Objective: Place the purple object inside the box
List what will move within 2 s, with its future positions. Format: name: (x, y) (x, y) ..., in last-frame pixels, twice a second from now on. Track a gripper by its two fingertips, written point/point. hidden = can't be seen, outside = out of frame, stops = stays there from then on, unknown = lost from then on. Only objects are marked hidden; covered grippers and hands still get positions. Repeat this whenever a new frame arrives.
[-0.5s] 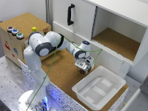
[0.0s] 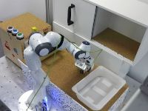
small dark purple object: (82, 71) (85, 72) (89, 73) (92, 74) (95, 83)
gripper: (86, 69)/(82, 68) (87, 66)/(84, 65) (90, 65)/(88, 63) (94, 73)/(92, 70) (96, 82)/(96, 79)

